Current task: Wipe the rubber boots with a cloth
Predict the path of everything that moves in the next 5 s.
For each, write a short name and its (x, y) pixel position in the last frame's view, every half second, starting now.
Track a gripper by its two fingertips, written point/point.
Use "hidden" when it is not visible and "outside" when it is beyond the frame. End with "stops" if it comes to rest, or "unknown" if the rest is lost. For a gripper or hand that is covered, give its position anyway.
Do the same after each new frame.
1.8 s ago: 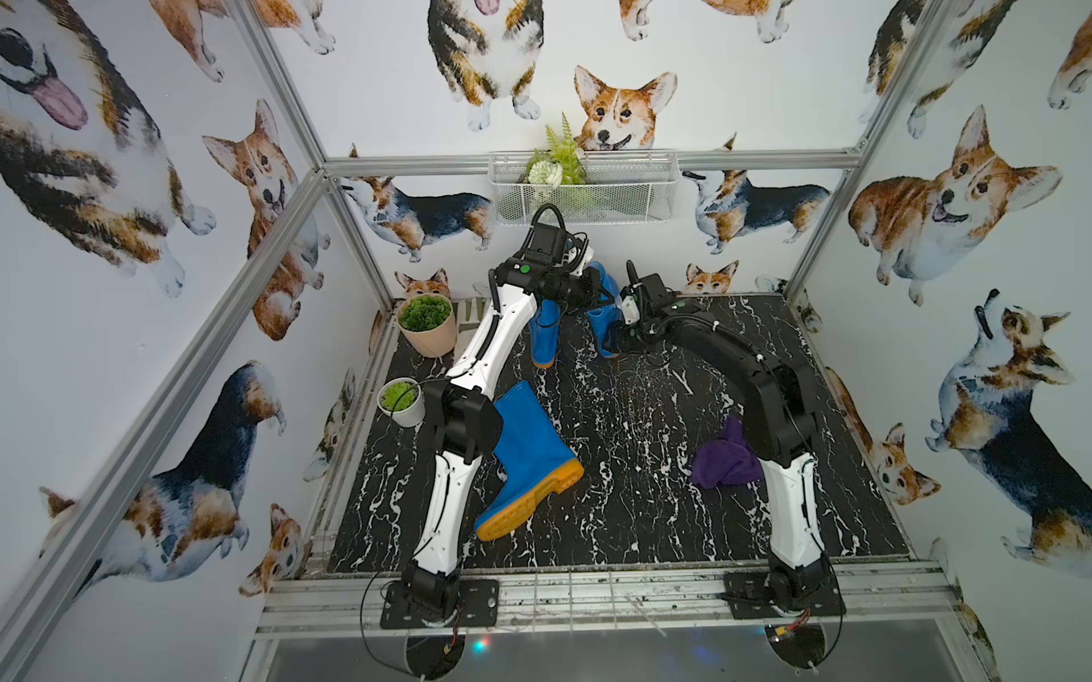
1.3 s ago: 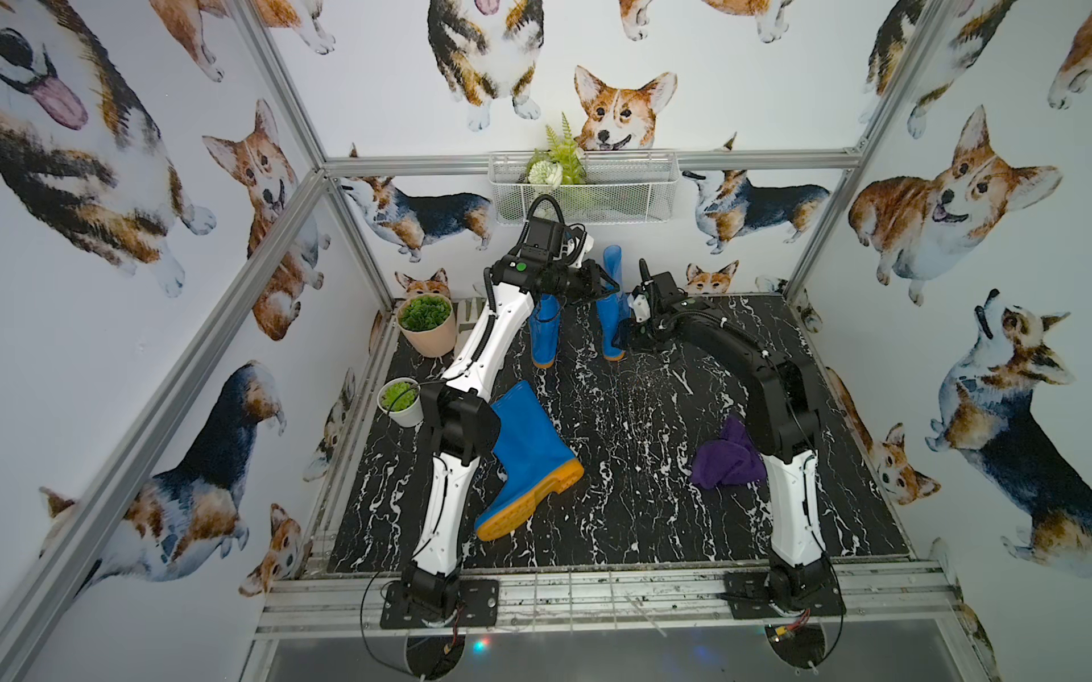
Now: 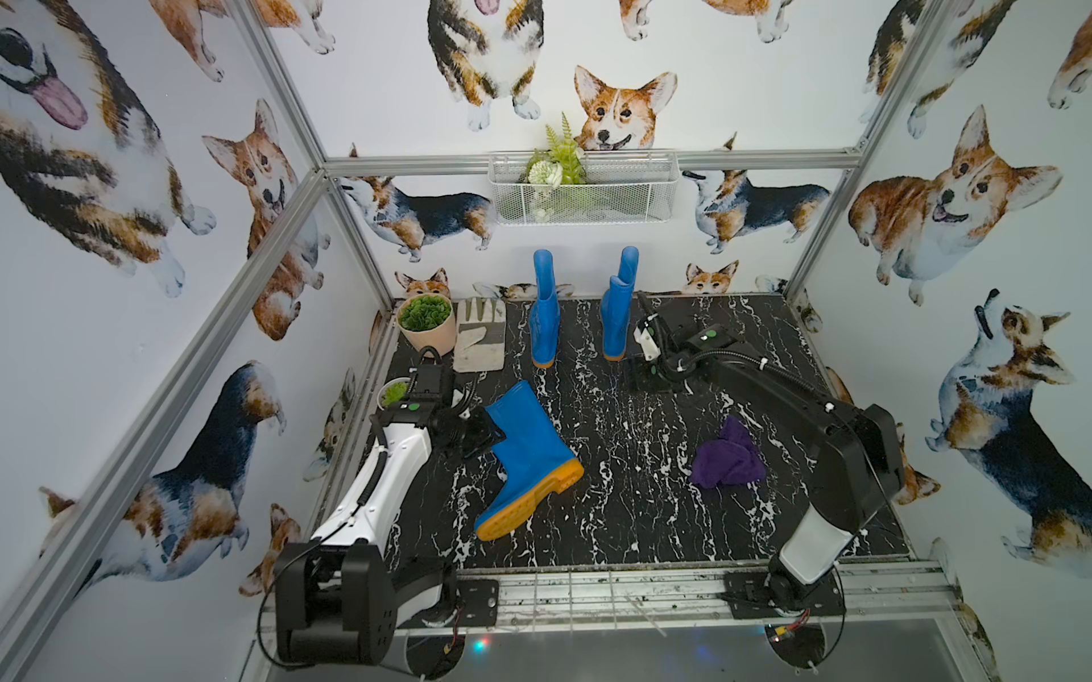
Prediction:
blue rubber boot: (529, 460) (530, 460) (538, 459) (545, 460) (577, 455) (633, 454) (633, 454) (636, 454) (613, 456) (590, 459) (595, 459)
left gripper: (497, 428)/(502, 438) (500, 426)/(505, 436) (500, 416)/(505, 426) (518, 409)/(520, 420) (577, 398)/(570, 422) (672, 401)/(648, 425) (592, 436)/(582, 476) (602, 448)/(601, 483) (578, 445)/(575, 480) (553, 442)/(549, 477) (551, 443)/(552, 476)
right gripper: (633, 367)/(631, 389) (622, 402)/(625, 424) (625, 409)/(627, 432) (607, 405)/(607, 429) (680, 392)/(679, 410) (723, 397)/(720, 416) (739, 436)/(740, 459) (739, 438)/(742, 459) (727, 438)/(732, 456) (715, 438)/(722, 454) (706, 438)/(712, 451)

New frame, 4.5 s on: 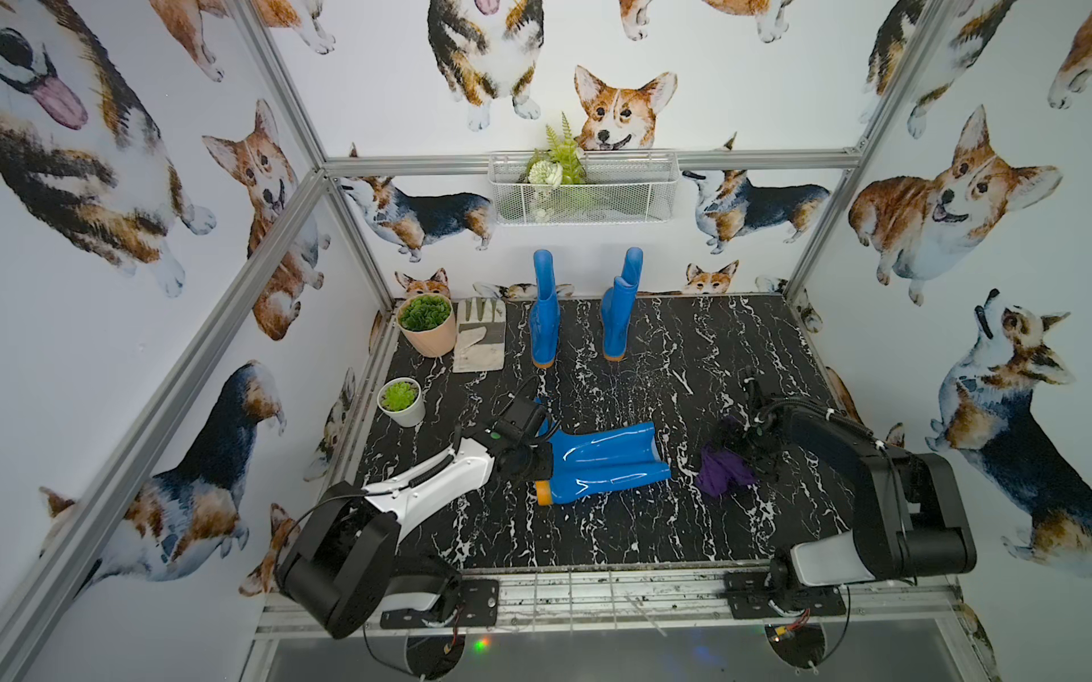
blue rubber boot: (590, 459) (595, 459) (615, 459) (632, 459) stops
purple cloth: (723, 465) (714, 457) (692, 428) (626, 432) (629, 438) (603, 431) (598, 430) (602, 431) (602, 437) (601, 445) (628, 444)
left gripper: (553, 442)/(549, 477) (551, 443)/(552, 476) (572, 441)/(571, 473) (582, 443)/(586, 472) stops
right gripper: (715, 438)/(722, 454) (706, 438)/(712, 451) (691, 418)/(693, 430) (624, 424)/(627, 435) (629, 432)/(633, 442) (598, 424)/(601, 434) (593, 422)/(597, 432) (599, 423)/(603, 433) (601, 427)/(604, 437) (601, 431)/(604, 442) (629, 435)/(632, 445)

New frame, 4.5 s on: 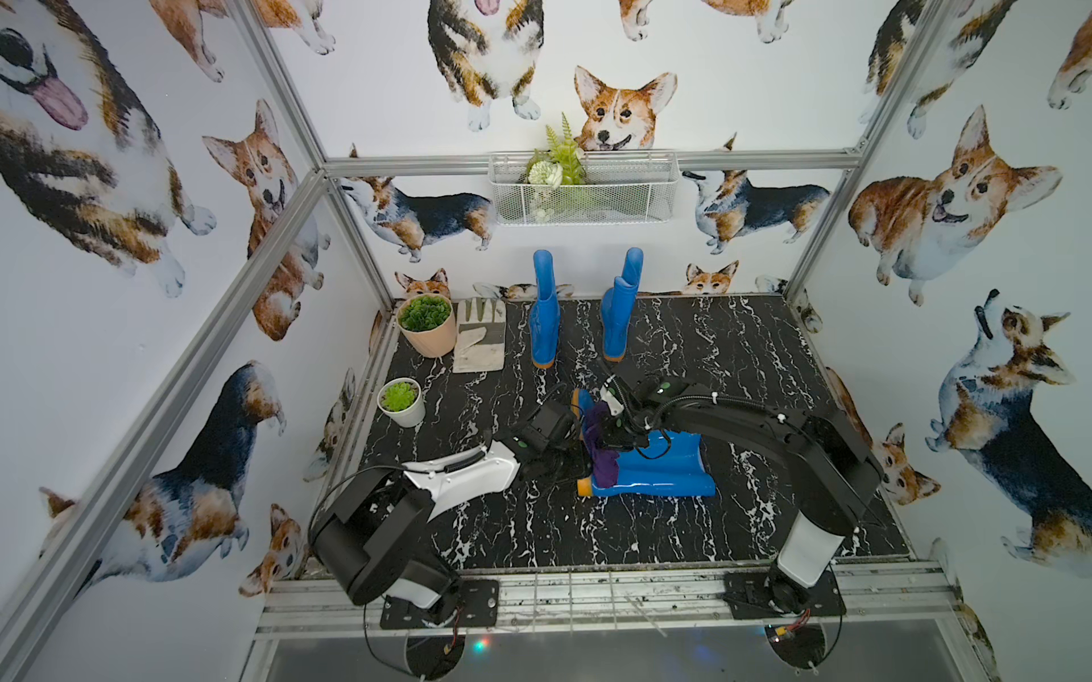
purple cloth: (601, 445) (628, 444) (656, 444) (692, 435) (625, 455) (670, 456) (669, 455) (647, 454) (639, 451) (685, 440) (644, 453)
right gripper: (601, 431)/(604, 442) (629, 435)/(632, 445) (657, 438)/(660, 448) (696, 426)/(699, 436) (626, 440)/(629, 451) (671, 444)/(675, 454) (670, 442)/(673, 452) (647, 441)/(651, 451) (639, 438)/(643, 448) (689, 429)/(692, 439) (644, 441)/(648, 451)

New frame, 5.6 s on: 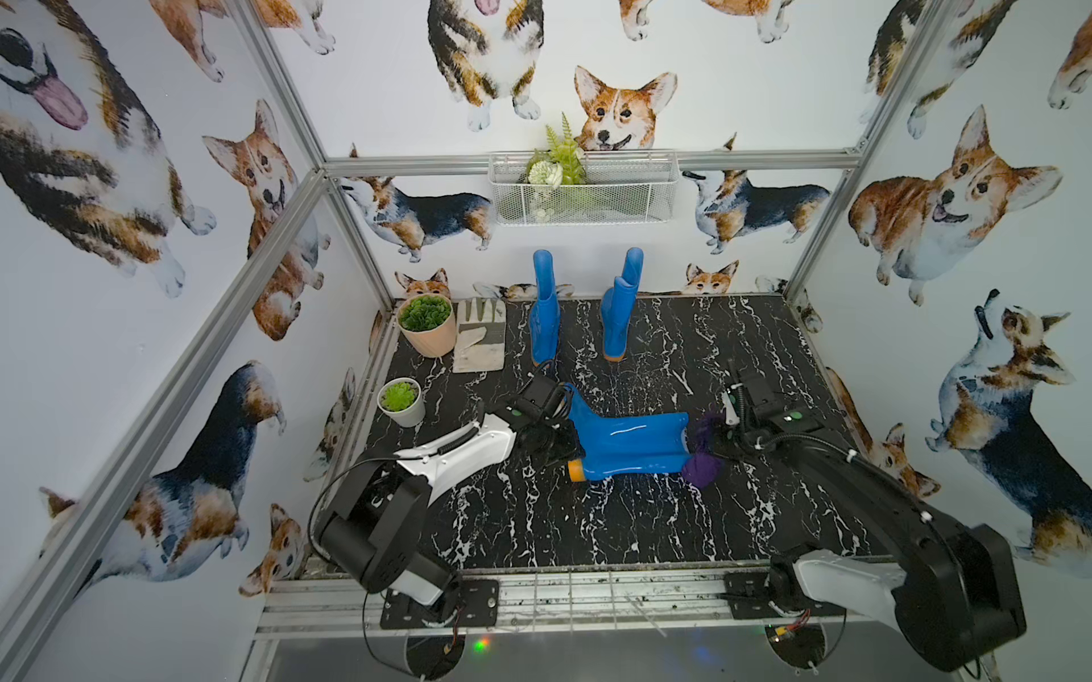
blue rubber boot: (619, 440) (619, 426) (611, 424) (619, 418) (621, 418) (634, 445) (630, 473) (631, 469) (633, 466) (633, 467) (644, 467)
purple cloth: (703, 454) (609, 464) (633, 443) (679, 421) (611, 439) (741, 429) (695, 427) (650, 424) (604, 421) (634, 432) (624, 433)
left gripper: (572, 425)/(580, 455) (568, 419)/(578, 445) (562, 416)/(575, 440) (556, 407)/(578, 434) (556, 408)/(571, 438) (580, 416)/(590, 449) (601, 431)/(596, 464) (593, 445)/(588, 481) (586, 459)/(581, 498) (585, 460)/(577, 498) (595, 452)/(586, 488)
right gripper: (708, 440)/(712, 450) (592, 433)/(595, 445) (623, 427)/(626, 439) (678, 414)/(680, 426) (613, 428)/(617, 440) (745, 426)/(746, 437) (698, 420)/(700, 432) (651, 416)/(654, 427) (604, 411)/(607, 421) (636, 424)/(639, 434) (625, 426)/(629, 436)

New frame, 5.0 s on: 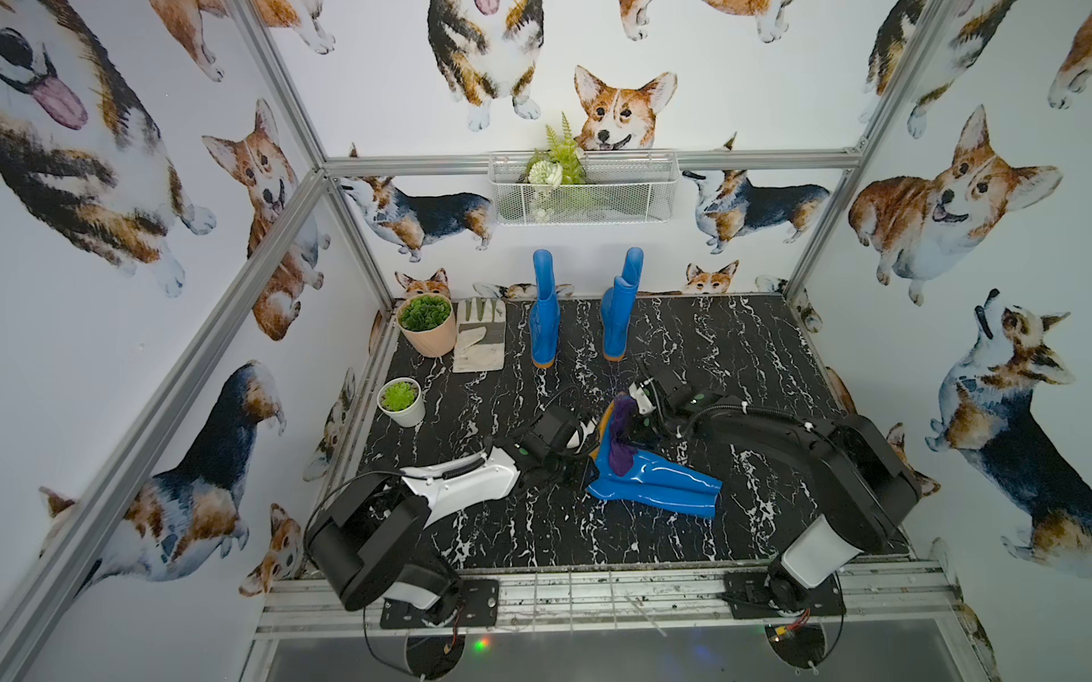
purple cloth: (623, 433) (637, 407) (647, 448) (605, 445) (588, 432) (597, 409) (615, 388) (600, 417) (674, 413) (748, 408) (759, 409)
left gripper: (595, 452)/(587, 488) (593, 442)/(586, 475) (604, 430)/(592, 460) (586, 443)/(587, 476) (576, 449)/(583, 483) (574, 446)/(582, 479) (581, 443)/(590, 474) (602, 434)/(604, 468) (654, 455)/(648, 485) (706, 476)/(692, 502) (749, 488)/(741, 508)
right gripper: (625, 426)/(628, 436) (640, 397)/(644, 407) (648, 436)/(652, 447) (607, 432)/(613, 441) (589, 420)/(595, 429) (597, 399)/(602, 409) (619, 374)/(625, 384) (603, 404)/(608, 414) (681, 402)/(685, 413) (759, 401)/(763, 411) (770, 405)/(773, 415)

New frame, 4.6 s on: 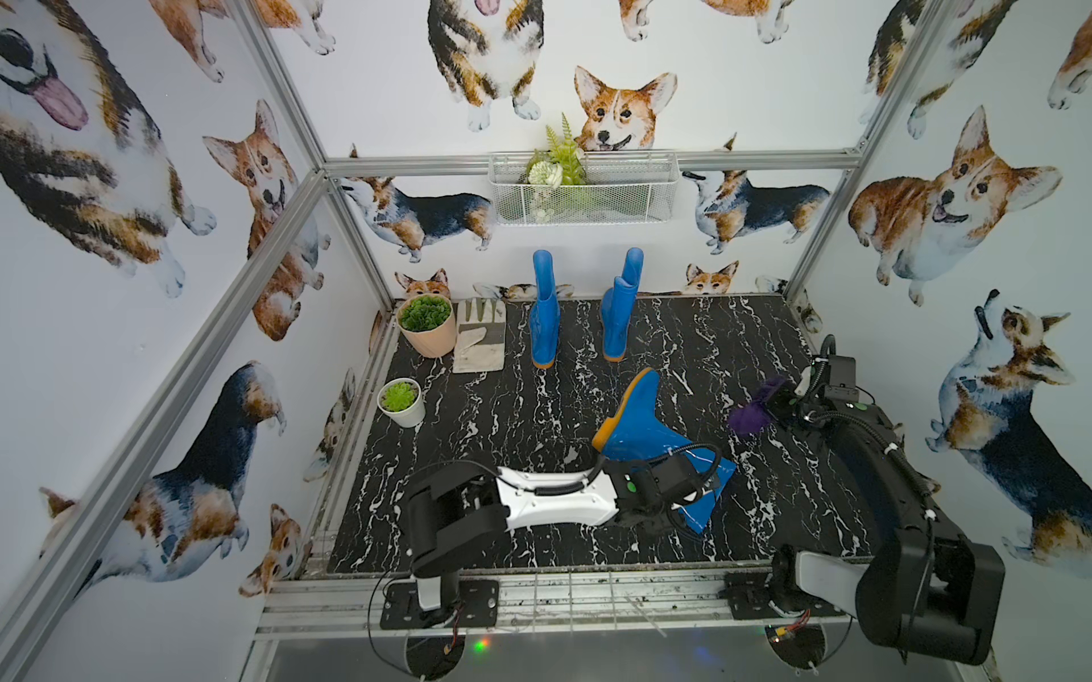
blue rubber boot: (660, 455) (660, 455) (659, 414) (630, 416) (593, 429) (586, 437) (623, 440) (652, 442) stops
purple cloth: (758, 407) (759, 409) (769, 408) (739, 417) (698, 429) (682, 436) (701, 433) (710, 428) (674, 414) (624, 417) (623, 426)
left gripper: (713, 479)/(698, 505) (754, 489)/(747, 508) (747, 425)/(739, 441) (664, 424)/(659, 441) (563, 438)/(561, 457) (526, 443)/(525, 464) (586, 435)/(584, 455) (626, 428)/(624, 448) (587, 430)/(590, 447) (585, 437)/(587, 450) (582, 440)/(582, 454)
right gripper: (770, 401)/(773, 411) (770, 406)/(773, 416) (777, 409)/(780, 419) (744, 415)/(748, 425) (703, 422)/(706, 432) (684, 425)/(688, 435) (702, 422)/(706, 432) (710, 418)/(713, 428) (674, 411)/(677, 421) (624, 408)/(628, 418) (623, 411)/(626, 421)

